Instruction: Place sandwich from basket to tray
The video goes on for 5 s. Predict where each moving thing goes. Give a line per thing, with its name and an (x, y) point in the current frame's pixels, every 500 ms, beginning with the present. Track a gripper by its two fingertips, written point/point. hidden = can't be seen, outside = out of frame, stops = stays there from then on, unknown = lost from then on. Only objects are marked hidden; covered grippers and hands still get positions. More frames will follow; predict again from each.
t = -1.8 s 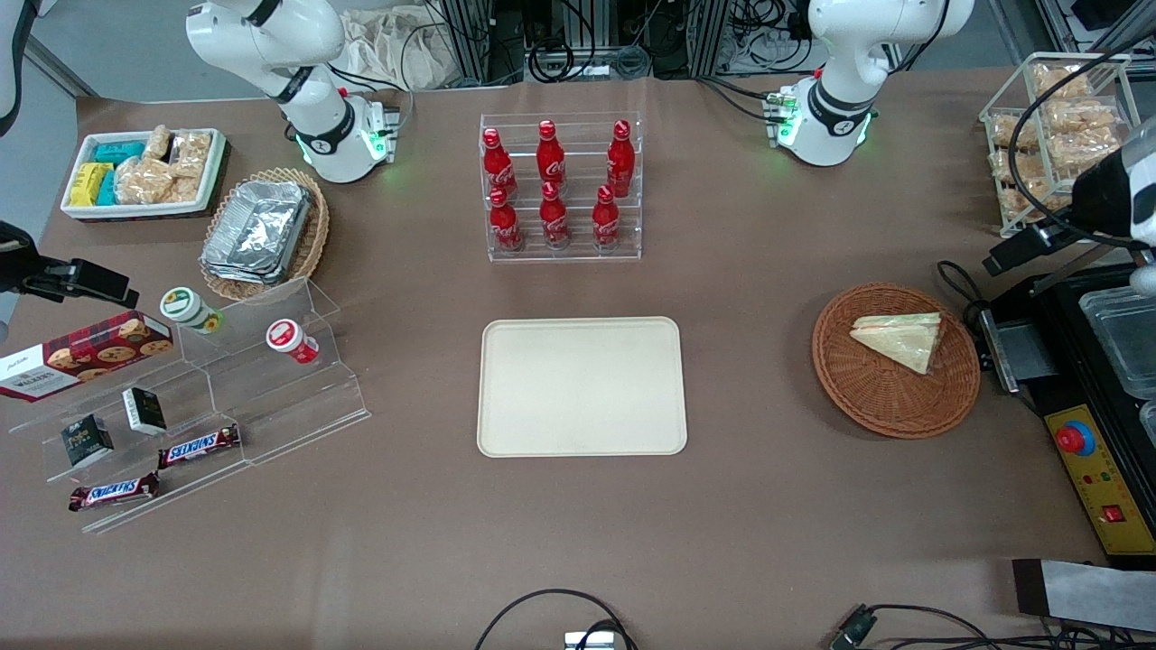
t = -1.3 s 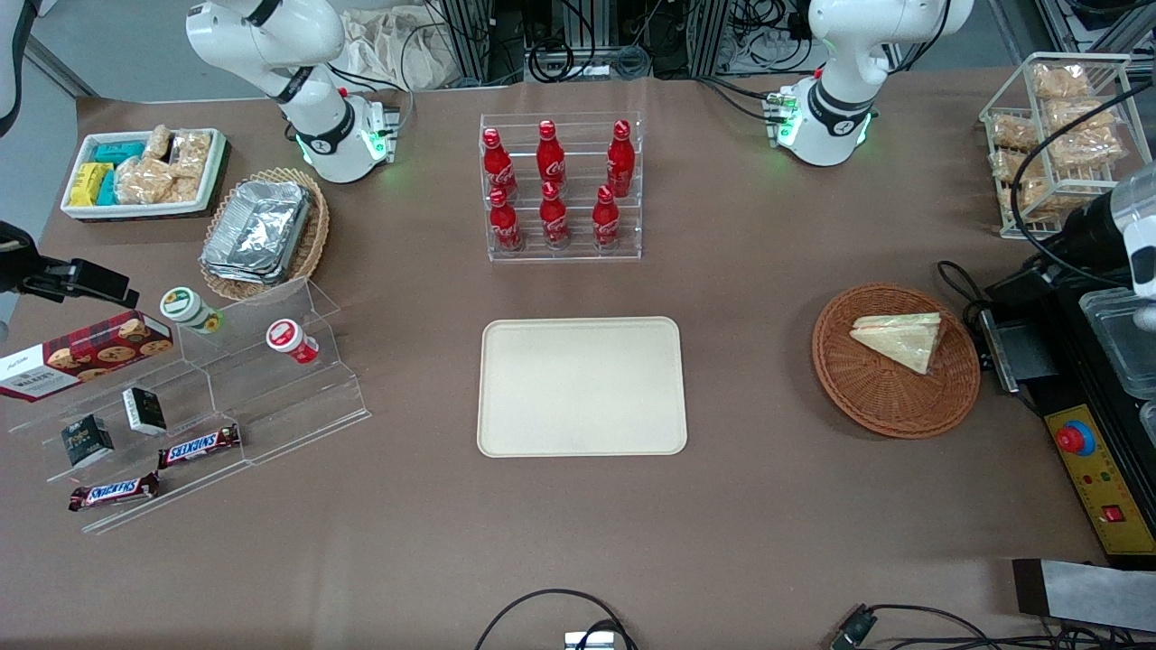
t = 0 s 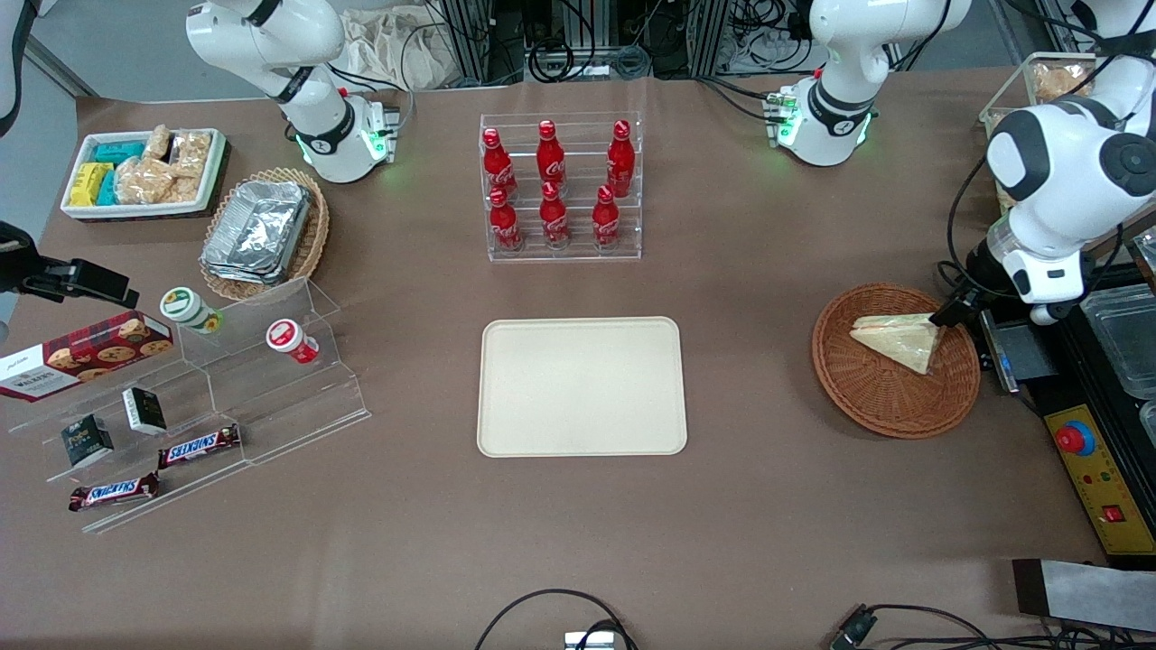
wrapped triangular sandwich: (901, 338) (901, 338) (901, 338) (901, 338) (901, 338) (901, 338) (901, 336) (900, 334) (896, 332) (842, 330) (787, 328)
gripper: (935, 321)/(958, 284) (933, 327)/(955, 291) (938, 329)/(960, 294) (934, 336)/(955, 302) (915, 343)/(936, 309) (909, 343)/(925, 318) (912, 338)/(919, 328) (916, 332)/(921, 327) (908, 327)/(915, 322) (857, 325)/(865, 321) (807, 318)/(817, 316)

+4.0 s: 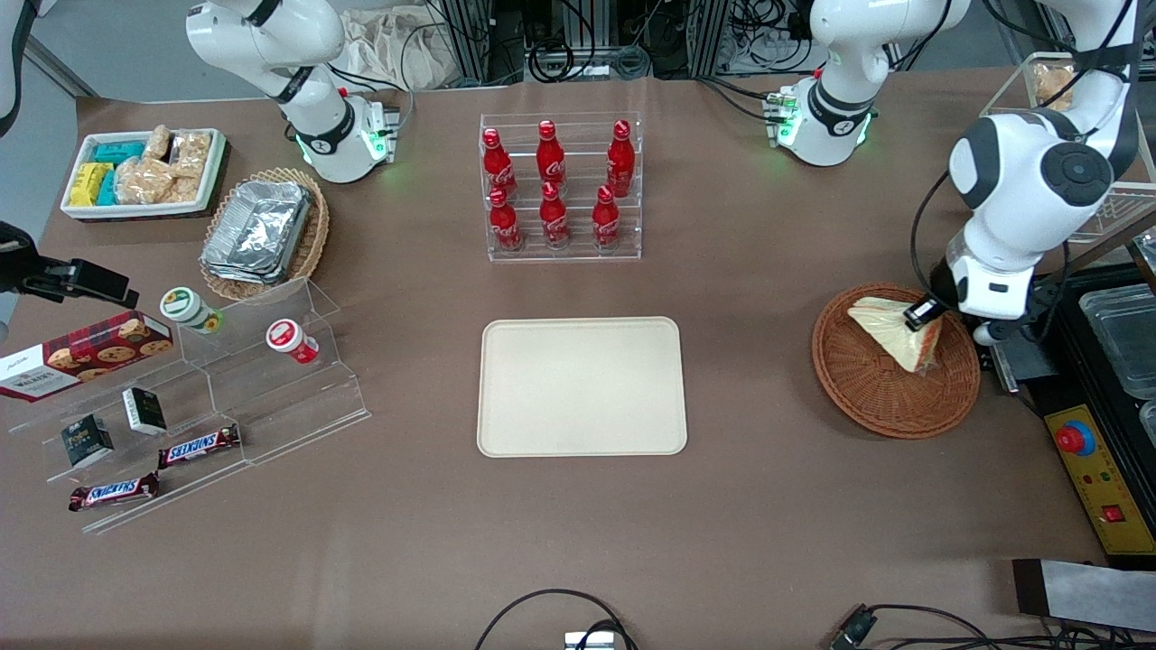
wrapped triangular sandwich: (899, 332) (845, 330) (790, 329) (737, 327) (703, 339) (677, 352) (664, 360) (645, 363) stops
gripper: (911, 327)/(917, 322) (859, 325)/(867, 322) (811, 318)/(820, 316) (744, 315)/(753, 314) (701, 315)/(710, 315) (671, 340)/(680, 340) (664, 349)/(672, 349) (647, 357)/(655, 357) (649, 360)/(657, 360) (637, 360)/(668, 361) (639, 362)/(686, 361)

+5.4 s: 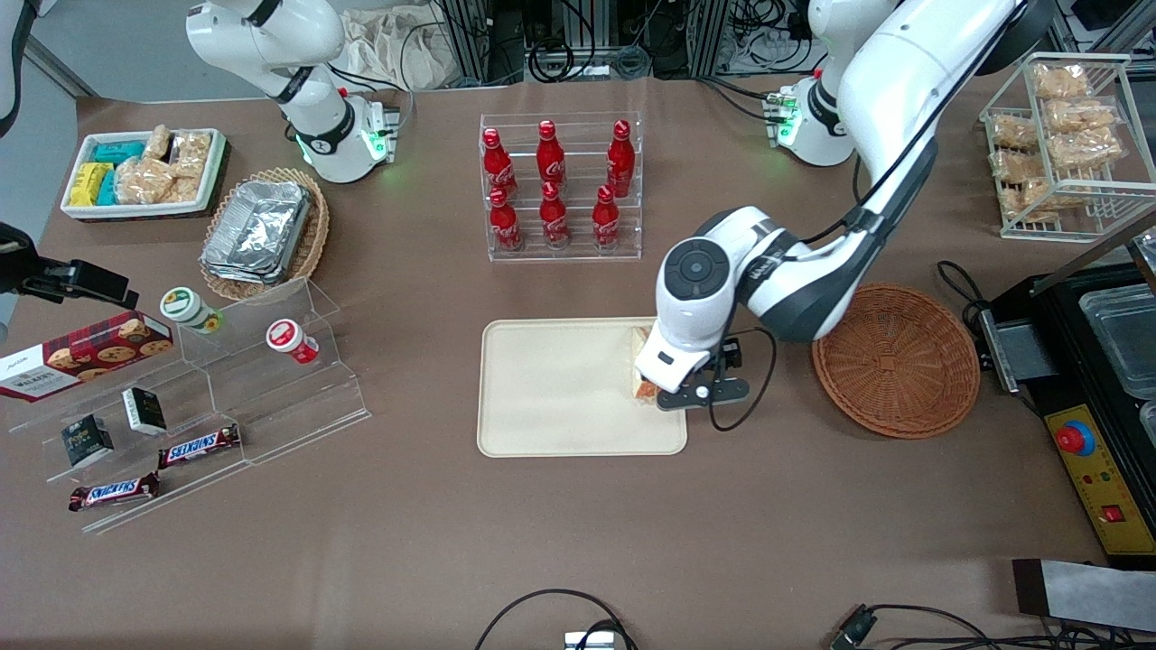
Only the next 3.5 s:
gripper: (664, 381)/(717, 373) (708, 404)/(764, 387) (758, 415)/(814, 391) (783, 410)/(841, 386) (854, 386)/(917, 367) (919, 336)/(987, 322) (988, 290)/(1062, 279) (1027, 250)/(1108, 243)

